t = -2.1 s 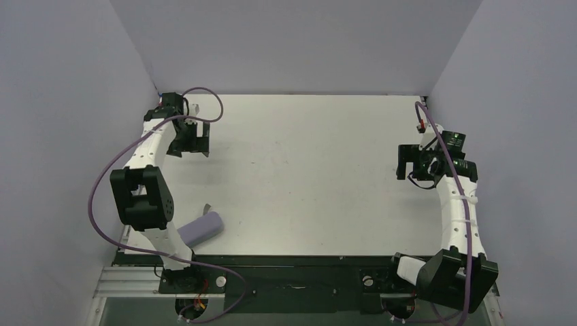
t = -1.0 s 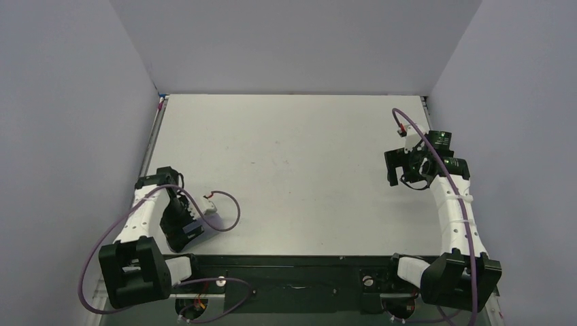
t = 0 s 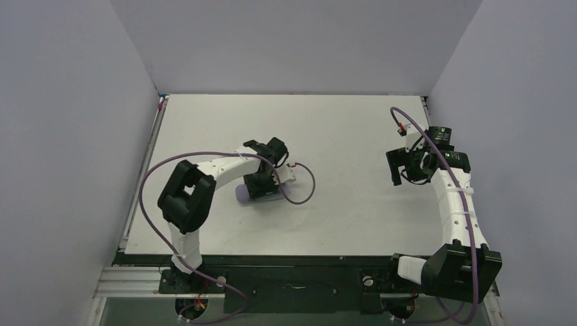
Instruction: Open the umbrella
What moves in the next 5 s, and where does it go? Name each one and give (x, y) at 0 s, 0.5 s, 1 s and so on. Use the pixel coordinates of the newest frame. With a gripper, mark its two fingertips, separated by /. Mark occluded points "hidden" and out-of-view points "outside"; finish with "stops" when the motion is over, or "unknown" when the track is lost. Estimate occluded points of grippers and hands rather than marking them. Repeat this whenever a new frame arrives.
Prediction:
purple zippered umbrella case: (261, 191) (302, 178) (302, 178) (306, 183) (308, 182) (308, 179) (308, 179) (309, 179) (314, 182) (322, 185) (323, 184)
robot's left gripper: (248, 187)/(252, 200) (285, 175)/(295, 194) (266, 154)/(275, 165) (282, 185)/(286, 196) (304, 181)/(310, 193) (253, 155)/(263, 161) (243, 174)/(257, 178) (224, 142)/(247, 153) (270, 186)/(285, 204) (292, 191)/(295, 196) (302, 193)/(305, 197)
robot's right gripper: (393, 179)/(421, 171) (397, 183)/(426, 175) (393, 187)/(421, 180) (389, 193)/(417, 191) (385, 191)/(411, 191) (363, 190)/(386, 185) (324, 186)/(338, 165) (318, 189)/(326, 167) (331, 191)/(335, 176) (338, 194)/(342, 180) (338, 194)/(343, 181)

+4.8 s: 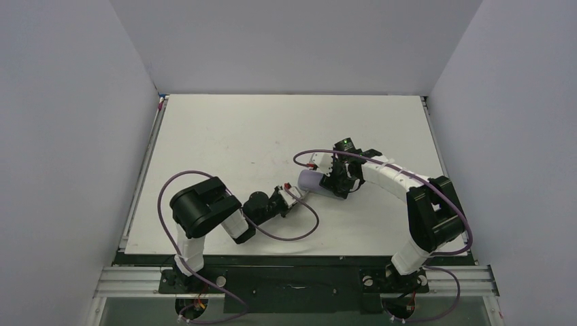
robot's left gripper: (299, 192)/(302, 196) (306, 193)/(307, 195) (306, 191)/(308, 194) (307, 189)/(308, 190) (304, 190)/(305, 191) (296, 188)/(297, 189) (305, 193)/(309, 197) (311, 193)/(314, 196) (312, 188)/(313, 189) (310, 190)/(312, 191) (302, 185)/(303, 186)
robot's right gripper: (338, 194)/(343, 181) (337, 195)/(342, 182) (337, 197)/(342, 184) (337, 198)/(343, 186) (338, 199)/(343, 187) (341, 202)/(346, 189) (341, 203)/(346, 191) (341, 204)/(347, 191) (342, 204)/(348, 192) (343, 204)/(348, 191) (347, 204)/(351, 192)

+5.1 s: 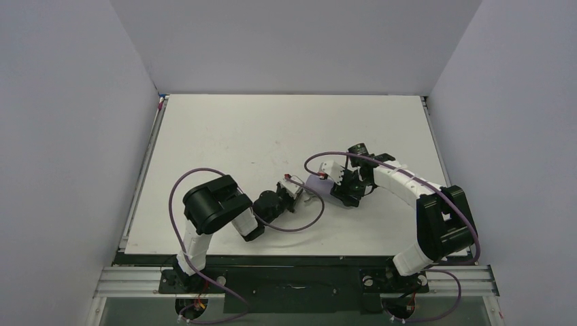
robot's left gripper: (302, 187)/(303, 188) (303, 198)/(304, 199) (304, 201)/(305, 202) (305, 204)/(306, 206) (312, 211)/(313, 212) (325, 211)/(325, 213) (323, 206)/(324, 208) (317, 204)/(318, 205) (317, 201)/(318, 202) (320, 201)/(321, 203) (322, 205)/(323, 209)
robot's right gripper: (347, 205)/(350, 192) (352, 204)/(349, 191) (353, 199)/(345, 187) (355, 192)/(350, 170) (351, 189)/(369, 181) (329, 191)/(351, 192) (328, 191)/(341, 192) (327, 191)/(340, 192) (325, 194)/(337, 192) stops

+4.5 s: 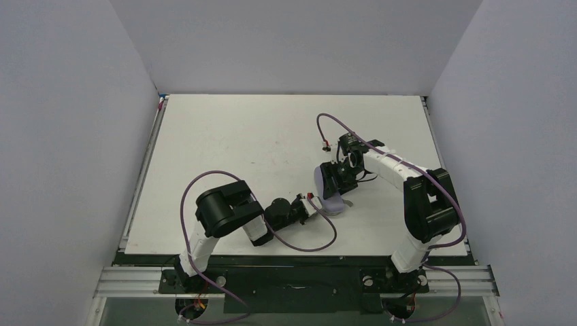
robot's left gripper: (320, 201)/(321, 203) (322, 205)/(323, 209) (321, 202)/(323, 207) (322, 204)/(323, 205) (318, 203)/(321, 210) (323, 205)/(326, 214) (326, 208)/(328, 212) (329, 210)/(329, 212) (327, 208)/(328, 210) (320, 199)/(321, 200) (302, 188)/(304, 190)

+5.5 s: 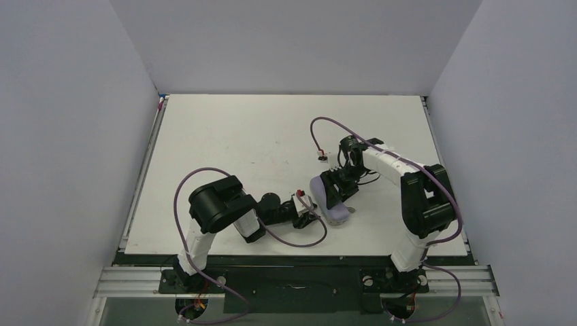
purple zippered umbrella case: (329, 200) (331, 199) (329, 196) (327, 194) (324, 192) (320, 190) (325, 198) (331, 209) (329, 201) (334, 197) (340, 201)
robot's left gripper: (318, 207)/(321, 216) (324, 207)/(326, 213) (324, 209)/(325, 212) (324, 211)/(324, 212) (319, 201)/(320, 202) (301, 182)/(302, 183) (298, 191)/(299, 192) (305, 205)/(306, 206) (306, 209)/(306, 210) (313, 213)/(314, 215) (320, 215)/(321, 217)
robot's right gripper: (329, 207)/(337, 203) (329, 207)/(339, 203) (326, 206)/(337, 202) (323, 202)/(334, 198) (322, 198)/(333, 193) (319, 200)/(328, 193) (330, 207)/(332, 197) (346, 215)/(339, 205) (342, 203)/(335, 192) (345, 180)/(362, 172) (331, 202)/(353, 208)

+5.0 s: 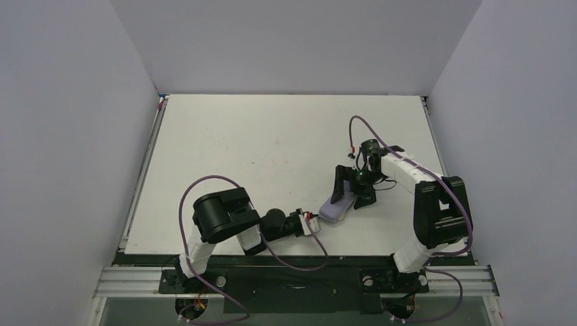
purple zippered umbrella case: (340, 201) (335, 197) (330, 203) (330, 199) (330, 197) (326, 201) (322, 204) (320, 204) (318, 204) (338, 184) (376, 147)
beige folded umbrella: hidden hidden hidden hidden hidden (333, 196) (331, 199) (330, 200) (328, 199) (347, 180) (384, 148)
robot's left gripper: (320, 215)/(320, 217) (320, 218)/(320, 220) (316, 209)/(317, 210) (317, 197)/(317, 198) (291, 169)/(307, 187) (271, 172)/(288, 178) (288, 182)/(303, 181) (288, 189)/(298, 187) (288, 188)/(297, 187) (265, 166)/(283, 165) (242, 133)/(263, 137)
robot's right gripper: (331, 202)/(353, 208) (337, 202)/(340, 203) (332, 209)/(335, 208) (332, 205)/(335, 203) (333, 192)/(340, 189) (319, 206)/(322, 203) (307, 214)/(311, 208) (322, 194)/(332, 186) (323, 203)/(333, 194) (336, 188)/(341, 185) (380, 150)/(386, 149)

